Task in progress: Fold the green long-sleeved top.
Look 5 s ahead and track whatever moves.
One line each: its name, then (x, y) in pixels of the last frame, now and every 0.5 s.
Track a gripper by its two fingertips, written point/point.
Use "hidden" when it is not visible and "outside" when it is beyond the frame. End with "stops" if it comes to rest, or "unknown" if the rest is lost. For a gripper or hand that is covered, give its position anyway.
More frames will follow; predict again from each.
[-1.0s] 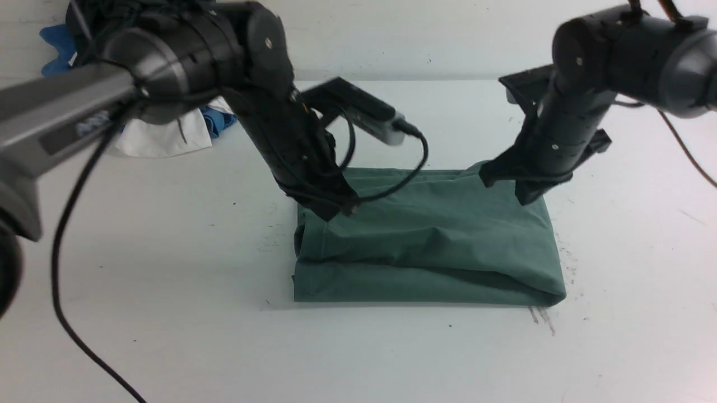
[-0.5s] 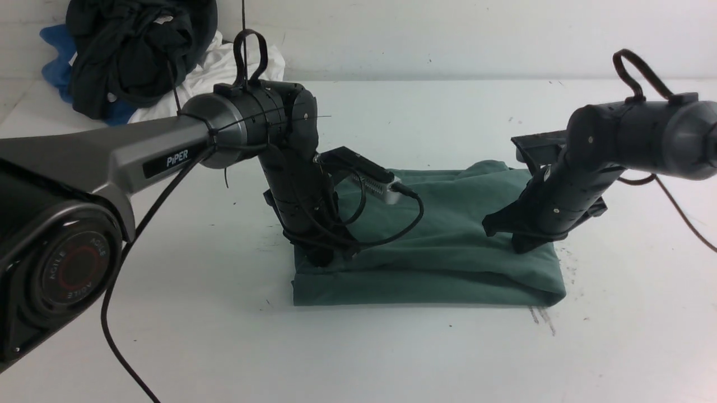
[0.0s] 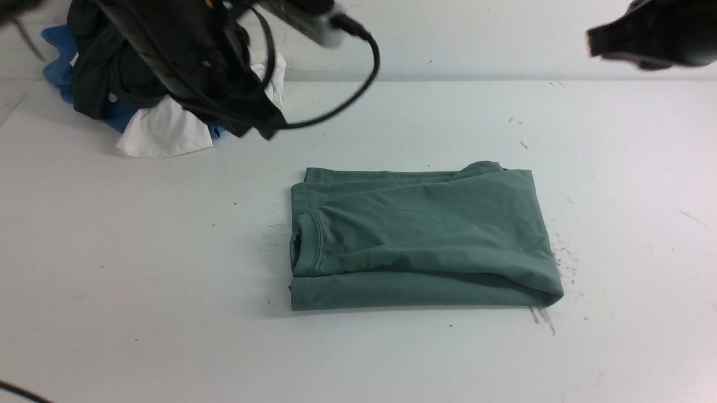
robot's left gripper: (246, 128)/(246, 128) (107, 174)/(107, 174) outside outside outside outside outside outside outside outside (9, 400)/(9, 400)
robot's right gripper: (615, 40)/(615, 40) outside outside outside outside outside outside stops

